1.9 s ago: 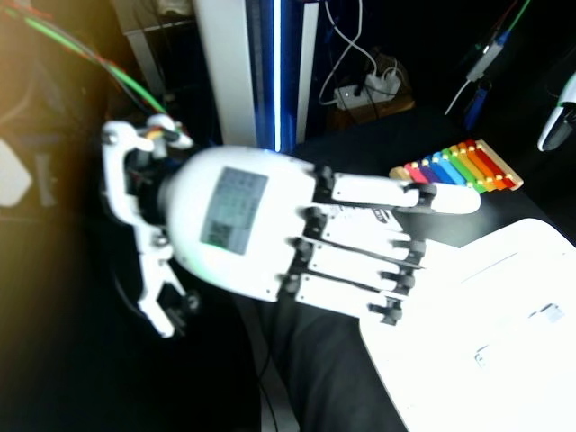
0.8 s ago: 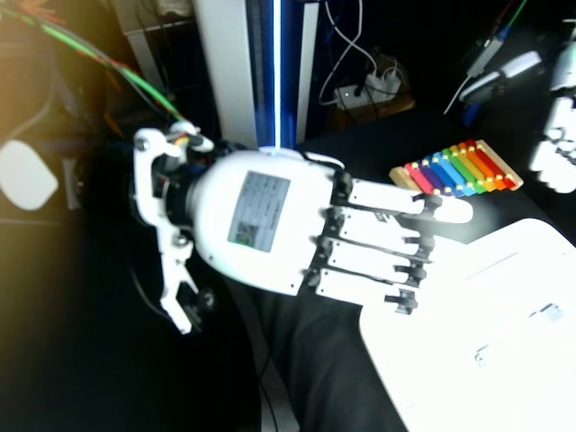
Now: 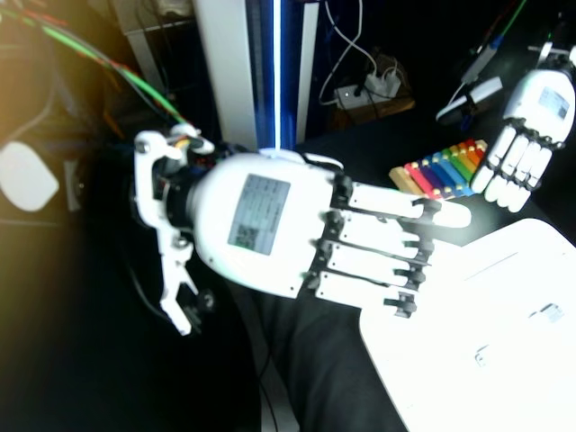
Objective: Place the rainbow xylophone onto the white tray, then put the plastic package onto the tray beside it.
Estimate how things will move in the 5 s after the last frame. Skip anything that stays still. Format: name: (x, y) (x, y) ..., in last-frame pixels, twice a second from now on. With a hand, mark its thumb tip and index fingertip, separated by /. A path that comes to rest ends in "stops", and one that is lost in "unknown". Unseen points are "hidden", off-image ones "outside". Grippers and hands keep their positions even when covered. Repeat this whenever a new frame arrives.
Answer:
rainbow xylophone: (457, 172) (457, 172) (457, 172) (457, 172) (455, 170) (457, 175) (458, 182) (459, 188) (494, 182) (528, 177) (563, 171)
left robot hand: (343, 169)/(470, 217) (344, 167)/(471, 215) (345, 166)/(469, 209) (345, 172)/(468, 208) (346, 176)/(470, 206) (347, 176)/(470, 203) (346, 179)/(467, 207) (345, 182)/(464, 212) (346, 184)/(465, 213) (348, 185)/(467, 213) (349, 187)/(469, 213)
right robot hand: (437, 118)/(474, 191) (427, 119)/(458, 206) (421, 125)/(453, 215) (417, 131)/(448, 218) (415, 138)/(437, 220) (419, 152)/(438, 219) (423, 155)/(443, 220) (428, 158)/(447, 220) (464, 154)/(490, 215) (501, 150)/(533, 209) (538, 146)/(574, 203)

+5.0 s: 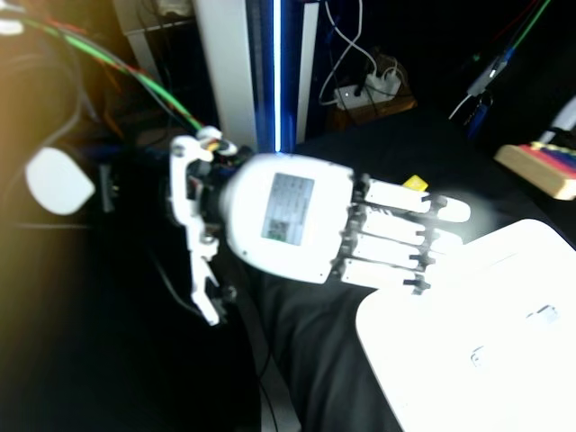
rainbow xylophone: (563, 171) (572, 216) (573, 275) (571, 301) (559, 303) (538, 308) (532, 308) (528, 309) (525, 310) stops
left robot hand: (349, 187)/(469, 213) (357, 192)/(472, 215) (366, 196)/(475, 216) (374, 192)/(484, 208) (379, 184)/(490, 195) (383, 179)/(495, 187) (387, 175)/(502, 182) (364, 156)/(485, 174) (341, 136)/(467, 166) (323, 126)/(448, 164) (326, 151)/(427, 181)
right robot hand: (538, 146)/(574, 203) (551, 192)/(574, 257) (534, 252)/(574, 319) (526, 280)/(574, 353) (508, 283)/(570, 360) (494, 288)/(548, 367) (491, 290)/(547, 372) (507, 263)/(557, 340) (523, 237)/(568, 309) (534, 209)/(574, 276) (526, 171)/(574, 238)

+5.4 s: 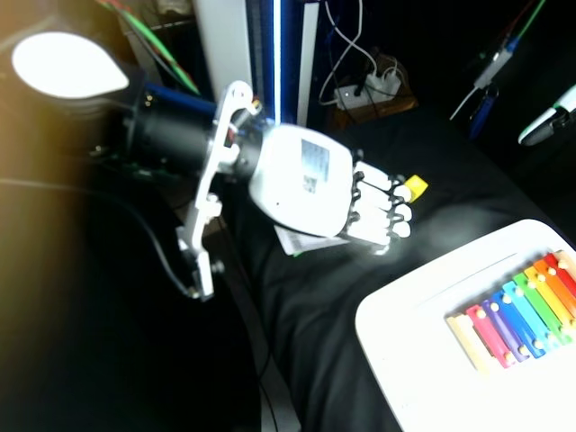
plastic package: (337, 225) (337, 225) (337, 225) (337, 225) (337, 225) (332, 222) (326, 218) (331, 215) (339, 224) (349, 239) (345, 247)
left robot hand: (328, 171)/(409, 195) (293, 167)/(384, 221) (285, 164)/(371, 240) (285, 173)/(367, 251) (287, 185)/(363, 258) (291, 198)/(356, 260) (297, 209)/(346, 256) (302, 215)/(335, 249) (303, 223)/(343, 262) (304, 227)/(351, 277) (301, 234)/(356, 286)
right robot hand: (520, 141)/(574, 207) (523, 132)/(574, 204) (521, 127)/(574, 201) (513, 123)/(574, 199) (505, 122)/(574, 198) (502, 122)/(574, 198) (501, 123)/(574, 198) (498, 126)/(574, 200) (498, 131)/(574, 203) (500, 134)/(574, 204) (499, 137)/(574, 205)

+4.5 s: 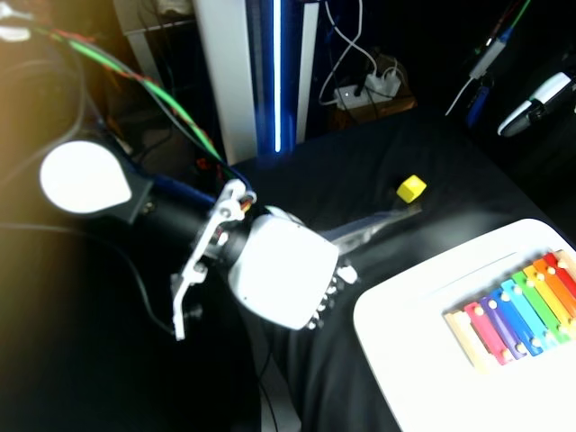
plastic package: (349, 239) (345, 247) (348, 252) (352, 257) (352, 257) (344, 249) (351, 252) (364, 259) (364, 259) (364, 259) (360, 255)
left robot hand: (304, 227)/(351, 277) (301, 234)/(356, 286) (311, 237)/(369, 289) (322, 241)/(382, 292) (328, 242)/(390, 293) (325, 241)/(392, 289) (320, 236)/(399, 286) (322, 215)/(412, 272) (334, 199)/(422, 257) (347, 202)/(431, 255) (346, 207)/(433, 259)
right robot hand: (500, 134)/(574, 204) (499, 137)/(574, 205) (496, 138)/(574, 205) (494, 140)/(574, 205) (492, 141)/(574, 205) (490, 143)/(574, 205) (490, 144)/(574, 205) (488, 145)/(574, 204) (486, 146)/(573, 204) stops

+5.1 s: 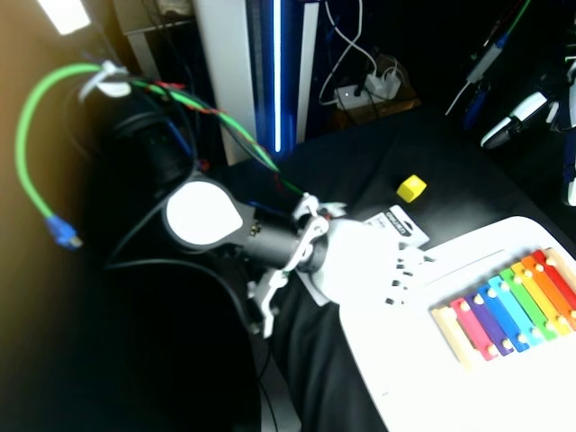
rainbow xylophone: (509, 305) (511, 306) (513, 306) (494, 299) (487, 291) (486, 289) (486, 289) (486, 289) (489, 289) (488, 289) (483, 288)
white tray: (488, 343) (489, 343) (490, 344) (473, 336) (466, 328) (465, 327) (465, 327) (465, 327) (467, 327) (464, 326) (458, 324)
plastic package: (359, 255) (361, 256) (363, 257) (351, 244) (348, 240) (347, 239) (347, 239) (346, 235) (345, 231) (344, 227) (343, 224)
left robot hand: (346, 208)/(433, 260) (344, 210)/(425, 254) (342, 211)/(417, 249) (346, 217)/(409, 242) (339, 217)/(402, 244) (319, 205)/(398, 245) (304, 183)/(385, 229) (303, 188)/(379, 236) (304, 199)/(380, 241) (311, 204)/(382, 237) (321, 207)/(384, 232)

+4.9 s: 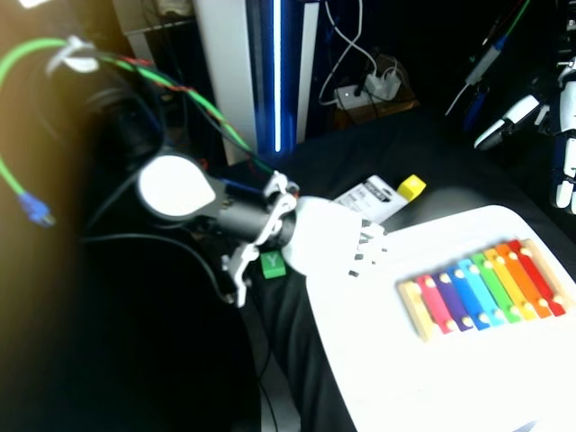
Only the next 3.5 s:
plastic package: (344, 224) (341, 221) (340, 230) (345, 248) (356, 279) (365, 307) stops
green letter cube: (273, 265) (273, 265) (270, 267) (243, 319) (234, 346) (232, 361) stops
left robot hand: (320, 207)/(384, 233) (325, 207)/(382, 227) (333, 213)/(379, 226) (351, 219)/(392, 229) (367, 212)/(418, 223) (376, 202)/(440, 215) (368, 200)/(433, 212) (359, 199)/(426, 208)
right robot hand: (475, 147)/(562, 207) (474, 147)/(560, 207) (474, 148)/(558, 207) (474, 148)/(558, 207) (473, 147)/(558, 207) (476, 145)/(559, 206) (492, 141)/(566, 195) (509, 137)/(573, 184)

